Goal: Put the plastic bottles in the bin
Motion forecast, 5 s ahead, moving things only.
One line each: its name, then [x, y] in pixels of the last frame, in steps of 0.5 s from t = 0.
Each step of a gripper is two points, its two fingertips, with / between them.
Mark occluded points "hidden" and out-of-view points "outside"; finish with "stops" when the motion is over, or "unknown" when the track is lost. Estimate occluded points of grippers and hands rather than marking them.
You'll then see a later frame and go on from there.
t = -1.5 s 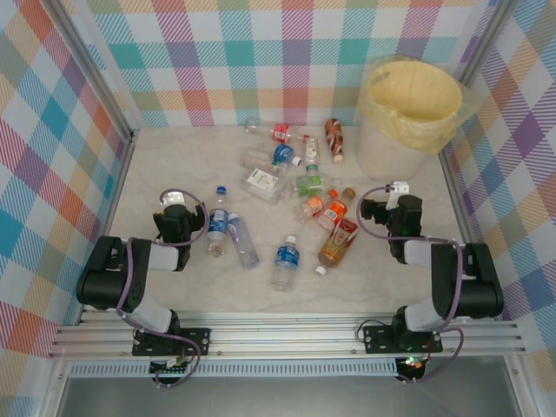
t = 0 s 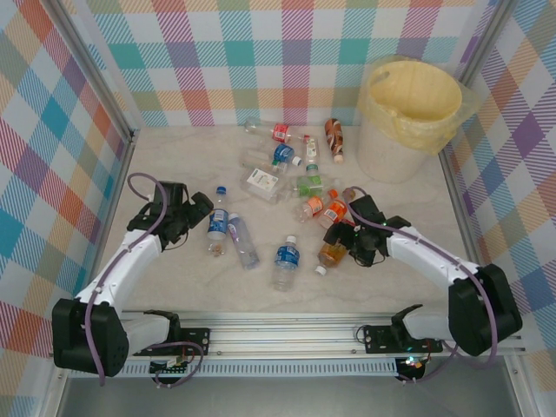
amber tea bottle with red label: [336, 246] [339, 245] [345, 237] [338, 180] [346, 103] [397, 61] [392, 86] hidden hidden hidden hidden
robot's left gripper: [182, 226]/[205, 206] [186, 232]/[209, 211] [189, 235]/[213, 216] [197, 228]/[221, 209] [196, 231]/[220, 213] [195, 235]/[220, 217] [196, 234]/[222, 219] [197, 235]/[224, 220] [203, 242]/[226, 235] [202, 242]/[225, 238] [207, 243]/[225, 241]
robot's right gripper: [330, 240]/[354, 255] [331, 242]/[354, 254] [344, 240]/[362, 249] [329, 180]/[348, 183] [339, 96]/[358, 97] [393, 58]/[413, 59] [375, 83]/[397, 84] [370, 82]/[398, 85] [382, 87]/[411, 93] [366, 116]/[389, 121] [336, 131]/[356, 133]

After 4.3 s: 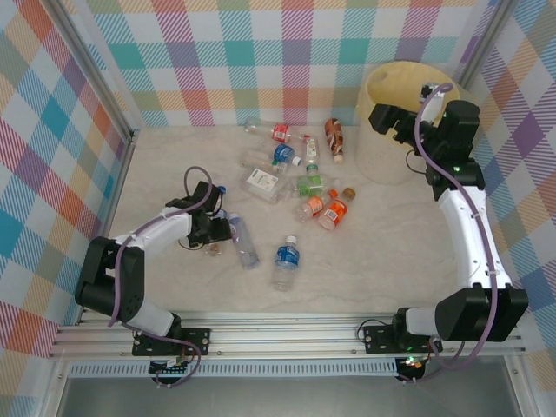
blue-label bottle with blue cap: [216, 222] [217, 221] [218, 212] [230, 171] [268, 153] [289, 146] [297, 142] [304, 138] [315, 115] [344, 77] [399, 56]
robot's left gripper: [203, 240]/[224, 236] [202, 244]/[225, 241] [210, 237]/[226, 235] [224, 196]/[239, 194] [275, 173]/[286, 174] [299, 178]/[306, 181] [305, 179]/[312, 183] [290, 175]/[308, 181] [239, 176]/[267, 176] [198, 201]/[230, 191] [195, 210]/[227, 198]
robot's right gripper: [374, 107]/[398, 113] [345, 125]/[365, 128] [326, 136]/[346, 139] [324, 136]/[341, 143] [306, 142]/[317, 144] [289, 134]/[297, 132] [290, 133]/[295, 132] [293, 127]/[301, 126] [302, 101]/[314, 101] [335, 53]/[351, 53] [403, 31]/[421, 34]

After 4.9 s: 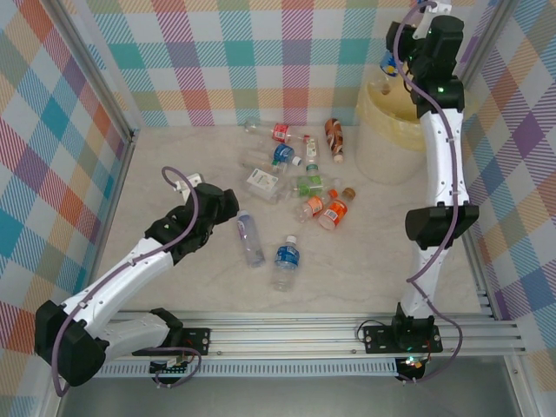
blue-label bottle with blue cap: [396, 50] [408, 81] [403, 102] [401, 109] [399, 116] stops
clear bottle with pale purple label: [251, 239] [251, 239] [251, 239] [251, 239] [251, 239] [251, 239] [251, 239] [251, 238] [253, 235] [264, 208] [285, 174]
robot's left gripper: [195, 208]/[227, 197] [197, 215]/[228, 203] [207, 229]/[236, 217] [213, 236]/[242, 225] [218, 240]/[246, 227] [232, 249]/[260, 239] [238, 254]/[264, 247] [243, 255]/[262, 252] [248, 252]/[263, 250] [258, 231]/[271, 230] [286, 191]/[296, 193]
robot's right gripper: [395, 25]/[413, 28] [406, 60]/[423, 63] [394, 89]/[418, 92] [389, 86]/[421, 92] [380, 101]/[409, 111] [339, 151]/[359, 153] [338, 148]/[358, 149] [333, 150]/[352, 149] [329, 152]/[348, 151] [323, 153]/[341, 155] [309, 145]/[323, 150]

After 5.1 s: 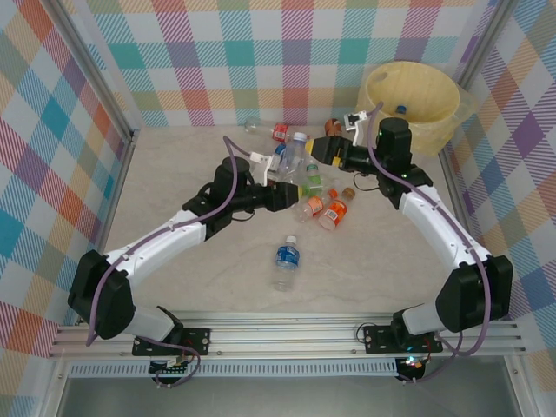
clear bottle with pale purple label: [290, 168] [306, 160] [310, 159] [322, 146] [343, 105] [380, 82] [405, 80] [407, 95] [407, 100] hidden hidden
robot's left gripper: [291, 188]/[300, 190] [309, 182]/[314, 185] [309, 181]/[319, 185] [299, 178]/[315, 183] [262, 183]/[285, 182] [244, 194]/[270, 189] [240, 201]/[265, 194] [240, 205]/[266, 197] [240, 208]/[266, 201] [243, 212]/[270, 204] [243, 221]/[270, 212]
robot's right gripper: [306, 147]/[320, 152] [297, 155]/[306, 159] [299, 149]/[306, 152] [309, 140]/[321, 143] [334, 100]/[353, 99] [370, 41]/[392, 40] [404, 69]/[424, 70] [401, 101]/[422, 103] [399, 99]/[428, 103] [399, 83]/[433, 90] [373, 112]/[403, 122]

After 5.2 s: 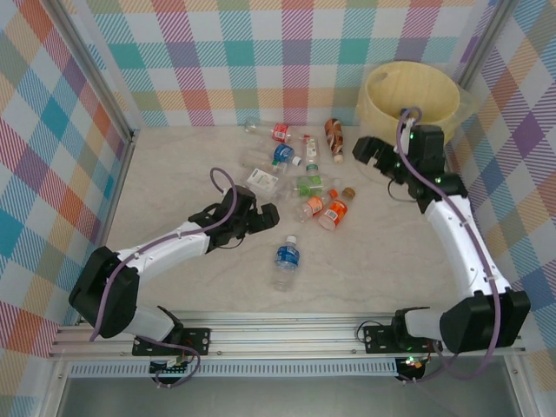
orange-label bottle with brown cap: [336, 209] [336, 209] [341, 209] [343, 210] [343, 191] [349, 124] [391, 75] [412, 85] [419, 97] hidden hidden
robot's left gripper: [245, 224]/[273, 215] [247, 227]/[274, 219] [245, 229]/[273, 221] [246, 230]/[274, 223] [252, 232]/[280, 227] [253, 235]/[283, 233] [255, 240]/[286, 240] [259, 255]/[290, 262] [262, 262]/[291, 273] [264, 264]/[292, 275] [272, 267]/[294, 278]
robot's right gripper: [359, 146]/[384, 159] [328, 199]/[352, 215] [332, 207]/[353, 220] [336, 212]/[353, 220] [333, 196]/[349, 201] [336, 120]/[354, 119] [384, 82]/[404, 83] [416, 90]/[436, 93] [425, 95]/[453, 99] [416, 86]/[450, 93] [393, 83]/[425, 95]

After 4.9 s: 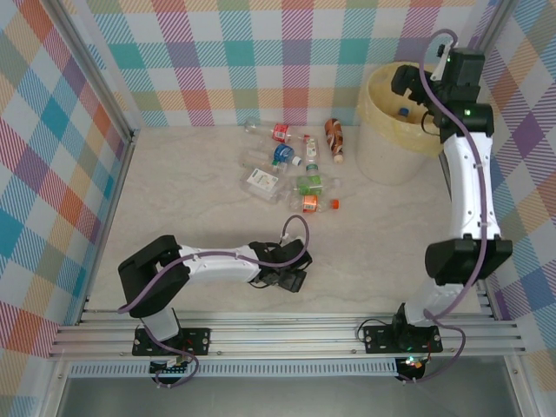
blue-label bottle with white cap: [290, 263] [289, 261] [288, 259] [286, 231] [294, 178] [301, 168] [303, 162] [308, 155] [343, 109] [398, 79] [423, 76]
robot's left gripper: [271, 266]/[295, 278] [274, 267]/[293, 277] [271, 265]/[288, 273] [277, 242]/[293, 245] [295, 191]/[306, 193] [307, 182]/[314, 186] [311, 177]/[317, 181] [308, 176]/[319, 181] [272, 178]/[293, 178] [248, 193]/[273, 186] [236, 197]/[261, 185]
robot's right gripper: [402, 76]/[436, 87] [364, 124]/[386, 134] [349, 143]/[369, 149] [335, 153]/[354, 157] [315, 156]/[332, 160] [295, 163]/[307, 164] [296, 155]/[302, 156] [301, 147]/[311, 147] [335, 97]/[352, 97] [396, 59]/[415, 62] [432, 73]/[452, 73]

